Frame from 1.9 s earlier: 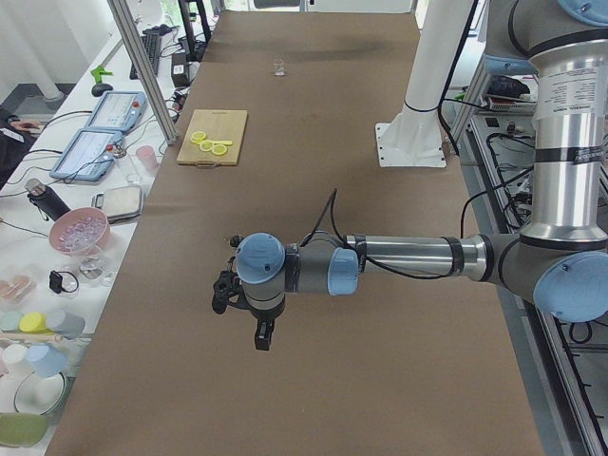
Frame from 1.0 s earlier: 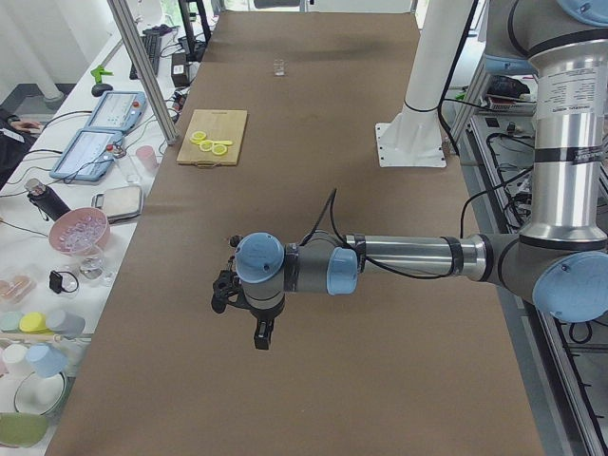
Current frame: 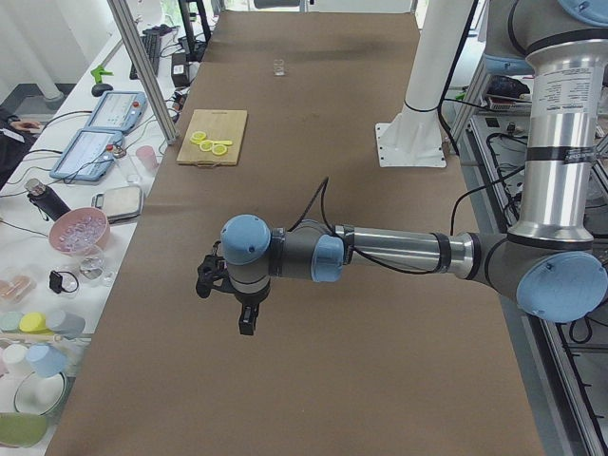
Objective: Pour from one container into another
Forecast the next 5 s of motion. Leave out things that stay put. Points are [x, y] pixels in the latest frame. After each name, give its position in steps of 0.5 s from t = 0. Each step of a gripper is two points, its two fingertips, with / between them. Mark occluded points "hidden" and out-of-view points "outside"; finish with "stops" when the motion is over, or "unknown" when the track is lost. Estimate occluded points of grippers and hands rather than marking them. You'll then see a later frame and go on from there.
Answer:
robot's left gripper: [251, 327]/[259, 292] [243, 317]/[247, 282] [226, 300]/[226, 266] [210, 282]/[209, 250] [208, 252]/[205, 225] [210, 238]/[205, 214] [216, 235]/[207, 214] [230, 236]/[219, 215] [248, 231]/[240, 208] [256, 240]/[250, 218] [259, 250]/[253, 229]
robot's right gripper: [312, 6]/outside [312, 6]/outside [312, 6]/outside [312, 6]/outside [309, 5]/outside [307, 8]/outside [305, 14]/[300, 7] [304, 23]/[296, 15] [303, 30]/[293, 24] [296, 40]/[285, 34] [293, 45]/[282, 40]

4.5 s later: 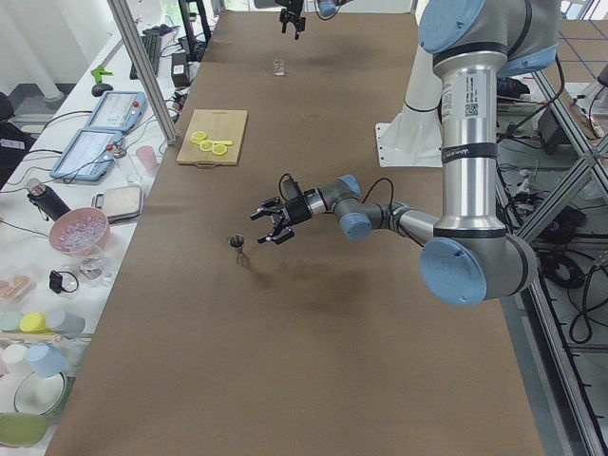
metal jigger: [238, 250] [238, 250] [238, 250] [238, 250] [238, 250] [238, 250] [239, 250] [239, 250] [239, 250] [239, 243] [239, 235]
robot's left gripper: [257, 241]/[251, 219] [259, 250]/[252, 230] [252, 251]/[246, 231] [244, 255]/[237, 235] [238, 259]/[230, 239] [238, 263]/[229, 243] [237, 264]/[229, 245] [234, 261]/[229, 249] [233, 258]/[230, 251] [233, 255]/[231, 250] [232, 244]/[231, 240]
robot's right gripper: [296, 41]/[284, 35] [293, 46]/[282, 40] [292, 51]/[281, 45] [292, 56]/[281, 50] [292, 59]/[281, 53] [288, 64]/[277, 58] [285, 69]/[276, 62] [284, 71]/[276, 64] [285, 74]/[276, 67] stops

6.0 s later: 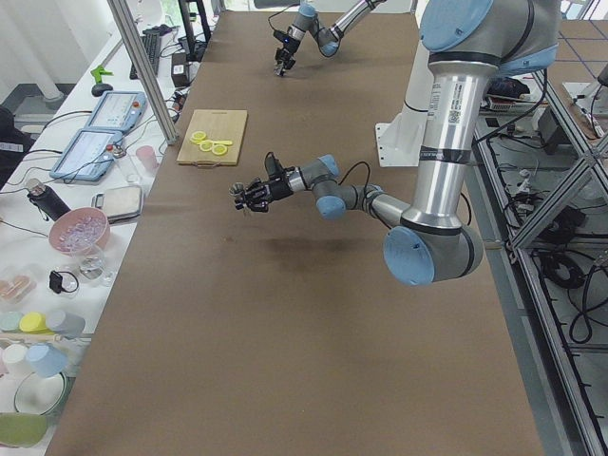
metal jigger: [242, 199] [246, 190] [255, 173] [268, 149] [272, 138] [272, 132] hidden hidden hidden hidden hidden
small clear glass cup: [279, 67] [275, 63] [270, 62] [263, 63] [269, 64] [280, 66] [289, 70] [292, 75] [292, 78] stops
robot's left gripper: [236, 207]/[236, 203] [239, 200]/[240, 196] [247, 180]/[249, 177] [262, 152]/[266, 150] [267, 137]/[271, 136] [268, 131]/[273, 131] [272, 130]/[276, 129] [274, 124]/[279, 124] [277, 118]/[282, 118] stops
robot's right gripper: [280, 76]/[276, 72] [277, 73]/[273, 69] [268, 69]/[262, 65] [263, 71]/[256, 67] [273, 71]/[265, 67] [288, 75]/[279, 71] [295, 79]/[285, 76] [297, 85]/[287, 82] [297, 88]/[287, 85] stops

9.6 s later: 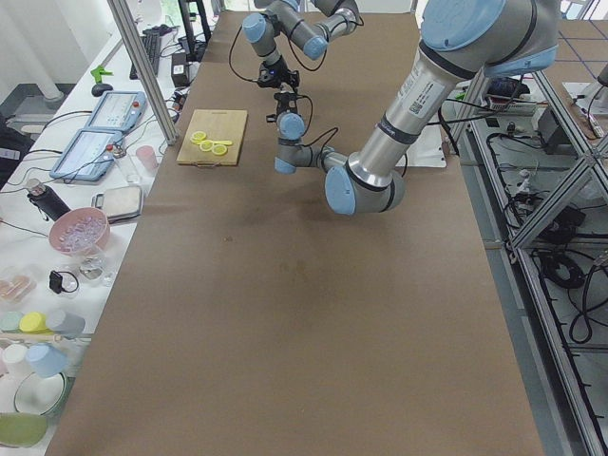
metal jigger: hidden hidden hidden hidden hidden hidden hidden hidden hidden [277, 104] [271, 116]
small clear glass cup: [286, 86] [286, 86] [287, 86] [289, 84] [291, 81] [292, 75] [291, 60] [290, 49] [290, 39] stops
robot's left gripper: [280, 117]/[285, 117] [280, 117]/[285, 117] [281, 116]/[285, 117] [281, 116]/[286, 116] [282, 116]/[287, 116] [283, 115]/[288, 115] [284, 111]/[288, 111] [281, 100]/[286, 101] [276, 99]/[281, 99] [272, 100]/[277, 100] [267, 116]/[271, 115]
robot's right gripper: [296, 93]/[286, 94] [297, 93]/[286, 94] [297, 92]/[287, 93] [297, 91]/[287, 92] [298, 88]/[288, 89] [302, 81]/[291, 82] [298, 67]/[288, 66] [296, 51]/[286, 49] [295, 45]/[286, 43] stops

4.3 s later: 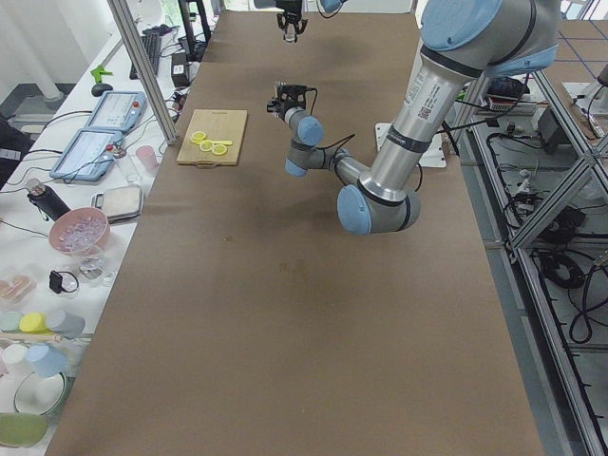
metal jigger: [279, 99] [274, 110] [268, 122] [262, 134] [254, 148] [246, 162] [241, 180] [237, 196] [240, 205] [243, 214] [247, 223]
small clear glass cup: [290, 34] [291, 35] [292, 37] [294, 38] [294, 40] [295, 43] [297, 46] [298, 49] stops
robot's left gripper: [274, 100]/[279, 99] [269, 107]/[274, 106] [264, 125]/[269, 124] [254, 136]/[258, 134] [244, 150]/[247, 147] [238, 168]/[239, 164] [232, 191]/[232, 187] [229, 202]/[230, 198] [229, 206]/[228, 202] [232, 218]/[231, 213] [240, 231]/[239, 226]
robot's right gripper: [295, 43]/[286, 41] [295, 43]/[287, 40] [297, 47]/[289, 43] [295, 46]/[289, 42] [295, 47]/[289, 42] [296, 50]/[290, 47] [299, 54]/[292, 50] [300, 56]/[294, 53] stops

